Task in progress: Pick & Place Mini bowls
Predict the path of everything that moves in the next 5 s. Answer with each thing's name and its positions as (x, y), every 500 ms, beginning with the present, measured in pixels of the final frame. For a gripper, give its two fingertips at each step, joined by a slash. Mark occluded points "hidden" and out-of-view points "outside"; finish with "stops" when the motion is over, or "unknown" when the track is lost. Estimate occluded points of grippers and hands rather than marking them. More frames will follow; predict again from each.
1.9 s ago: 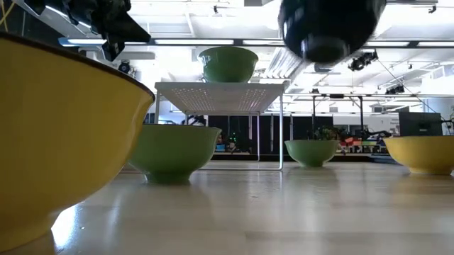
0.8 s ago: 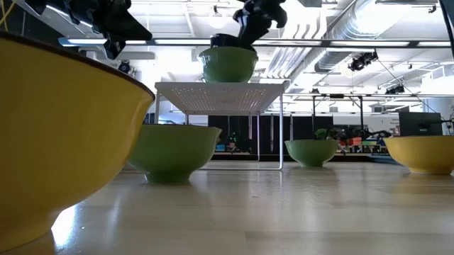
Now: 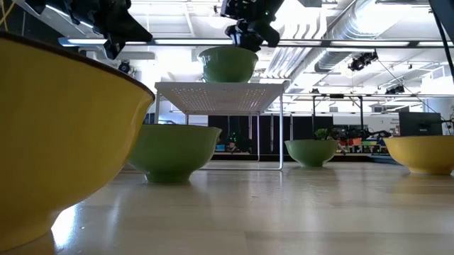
robot's left gripper: (152, 39)/(152, 38) (152, 39)/(152, 39) (152, 39)/(152, 39) (152, 39)/(152, 39) (152, 39)/(152, 39) (152, 39)/(152, 39) (153, 45)/(153, 45) (146, 55)/(146, 55) (135, 87)/(137, 84) (125, 134)/(140, 122) (134, 146)/(145, 136)
robot's right gripper: (231, 67)/(230, 67) (233, 68)/(232, 68) (232, 67)/(230, 67) (229, 42)/(228, 43) (211, 20)/(211, 20) outside outside outside outside stops

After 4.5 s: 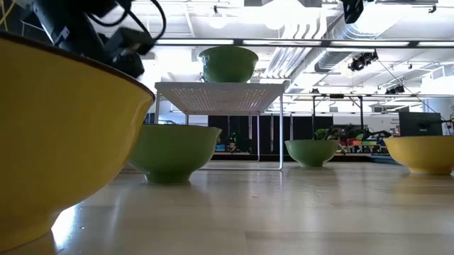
green bowl: (169, 152) (169, 152) (163, 143) (177, 28) (200, 5) (215, 25) (224, 47) (226, 52) stops
robot's left gripper: (125, 134)/(140, 122) (134, 146)/(145, 136) (134, 141)/(135, 140) (157, 26)/(157, 25) (177, 8)/(178, 8) (192, 41)/(192, 41) (200, 55)/(201, 54) (200, 57)/(201, 56) (196, 59)/(206, 53) (207, 41)/(208, 40) (226, 17)/(226, 17)

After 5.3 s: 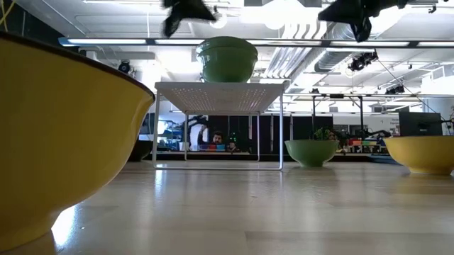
yellow bowl: (427, 154) (427, 154) (427, 154) (427, 154) (427, 154) (427, 154) (427, 154) (427, 154) (420, 128) (411, 94) (348, 46)
robot's left gripper: (214, 20)/(214, 20) (182, 38)/(182, 38) (177, 44)/(177, 44) stops
robot's right gripper: (317, 17)/(317, 17) (336, 55)/(336, 55) (336, 70)/(336, 70) (339, 65)/(339, 65) (328, 59)/(328, 59) (378, 92)/(378, 94) (390, 126)/(380, 130) (397, 141)/(385, 144) (419, 149)/(417, 150) (415, 109)/(415, 109) (364, 48)/(364, 48)

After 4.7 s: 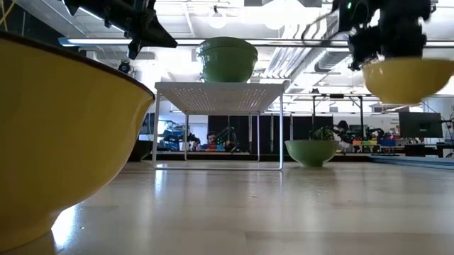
yellow bowl: (407, 81) (309, 22) (246, 15) (235, 38) hidden hidden hidden hidden hidden hidden hidden
robot's right gripper: (404, 86)/(404, 86) (319, 25)/(319, 26) (252, 30)/(252, 30) (248, 48)/(249, 49) (246, 60)/(246, 60) (240, 78)/(241, 79) (238, 85)/(238, 85) stops

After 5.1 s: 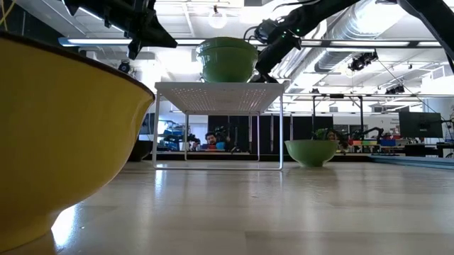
robot's left gripper: (177, 45)/(177, 45) (177, 45)/(177, 45) (177, 45)/(177, 45) (177, 45)/(177, 44) (177, 44)/(177, 44) (168, 58)/(168, 58) (107, 81)/(107, 81) (92, 105)/(97, 102) (102, 107)/(106, 104) (100, 123)/(99, 120) (95, 136)/(90, 134)
robot's right gripper: (237, 85)/(240, 88) (238, 86)/(239, 87) (238, 71)/(242, 77) (239, 41)/(239, 41) (269, 17)/(269, 17) (296, 19)/(296, 19) (296, 25)/(296, 25) stops

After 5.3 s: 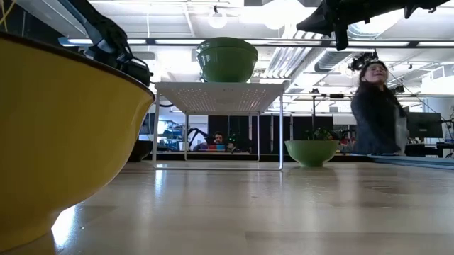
robot's left gripper: (93, 140)/(90, 139) (93, 140)/(91, 139) (101, 143)/(97, 141) (94, 143)/(94, 143) (126, 89)/(126, 89) (173, 53)/(173, 53) (199, 73)/(199, 72) (202, 87)/(203, 86) (203, 87)/(205, 85) (203, 87)/(209, 82) (197, 68)/(197, 67)
robot's right gripper: (296, 27)/(296, 27) (296, 27)/(296, 27) (296, 27)/(296, 27) (296, 27)/(296, 27) (296, 27)/(296, 28) (296, 29)/(296, 29) (297, 34)/(297, 34) (297, 34)/(297, 34) (297, 34)/(297, 34) (297, 34)/(297, 34) (303, 43)/(303, 43)

